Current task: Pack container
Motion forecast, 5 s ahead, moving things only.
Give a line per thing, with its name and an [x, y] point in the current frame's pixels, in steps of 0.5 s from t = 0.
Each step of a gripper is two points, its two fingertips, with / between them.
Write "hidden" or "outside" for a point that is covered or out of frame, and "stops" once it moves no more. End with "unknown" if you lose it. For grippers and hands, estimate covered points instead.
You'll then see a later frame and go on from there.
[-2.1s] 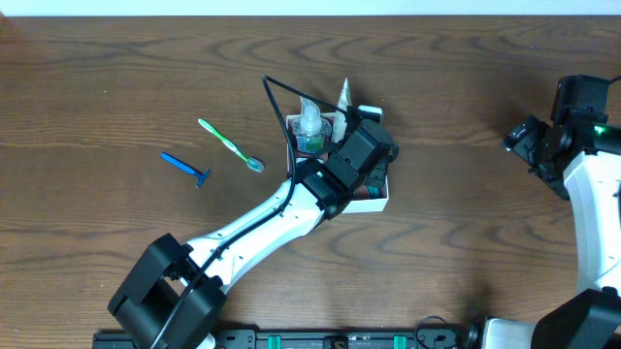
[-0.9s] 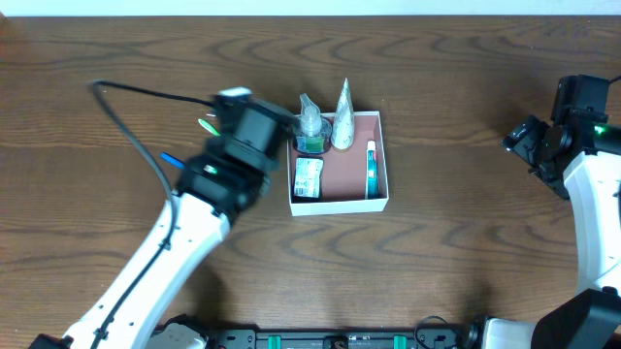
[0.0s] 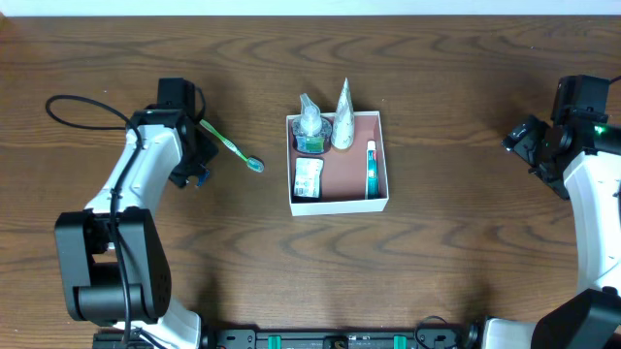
blue razor: [186, 169] [186, 169] [186, 169] [188, 170] [191, 167] [225, 147] [308, 129] [363, 145] hidden hidden hidden
robot's left gripper: [184, 173]/[204, 155] [188, 183]/[207, 166] [182, 183]/[201, 166] [188, 185]/[204, 171] [195, 186]/[197, 184] [217, 149]/[219, 147] [316, 153]/[319, 154] [371, 179]/[374, 180] [363, 165]/[367, 166] [360, 166]/[364, 167] [352, 176]/[355, 177]

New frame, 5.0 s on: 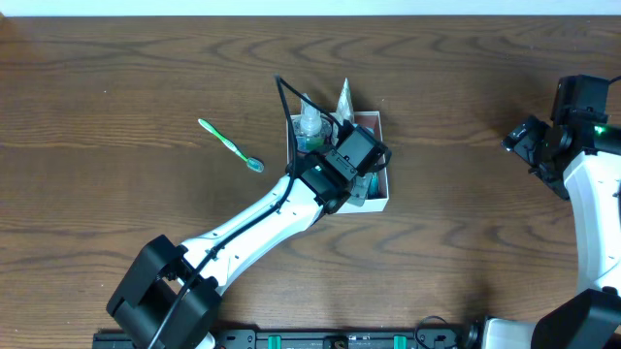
robot's left gripper: [352, 176]/[355, 177] [336, 187]/[337, 188] [319, 161]/[327, 202] [320, 123]/[334, 169] [236, 83]/[287, 110] [191, 115]/[240, 102] [201, 128]/[244, 109] [210, 149]/[248, 126] [213, 159]/[250, 138] stops

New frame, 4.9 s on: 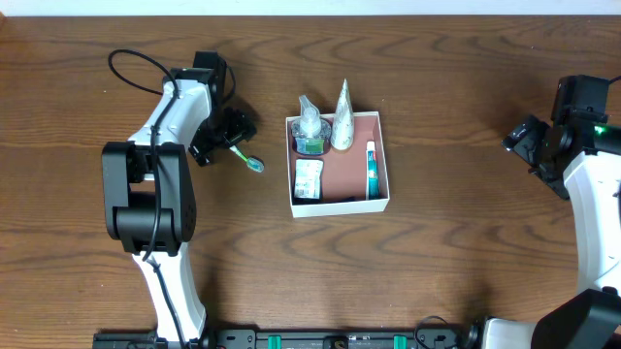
green and white toothbrush: [231, 145] [231, 145] [229, 147] [226, 150] [220, 153] [213, 156] [212, 138] [257, 122] [334, 149] [348, 165] [349, 176]
robot's left gripper: [213, 160]/[247, 140] [213, 161]/[244, 143] [214, 164]/[238, 151] [220, 161]/[234, 155] [221, 161]/[229, 158] [215, 164]/[217, 163] [211, 150]/[212, 149] [268, 123]/[269, 123] [336, 166]/[337, 168] [339, 177]/[339, 179] [335, 178]/[334, 180]

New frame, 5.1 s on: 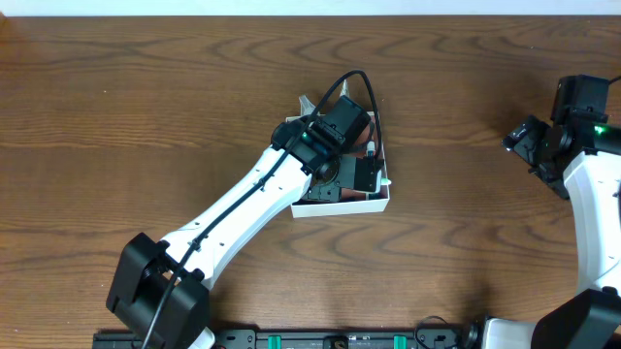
green and white toothbrush: [349, 178] [336, 186] [330, 185] stops
robot's left gripper: [333, 177]/[333, 179] [336, 165]/[333, 185] [337, 151]/[334, 187] [301, 124]/[329, 176] [233, 158]/[289, 201] [101, 221]/[177, 230] [82, 257]/[145, 233] [145, 196]/[198, 188] [163, 190]/[213, 189] [169, 199]/[216, 194] [169, 201]/[216, 196]

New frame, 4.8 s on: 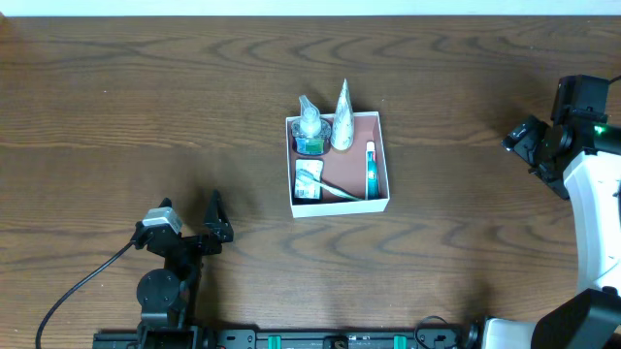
robot's right gripper: [520, 143]/[559, 179] [520, 143]/[559, 179] [520, 143]/[559, 179] [509, 133]/[551, 168] [507, 139]/[559, 171] [487, 151]/[545, 156] [461, 187]/[519, 178] [445, 193]/[499, 181] [435, 201]/[488, 186] [445, 198]/[498, 191] [447, 197]/[500, 191]

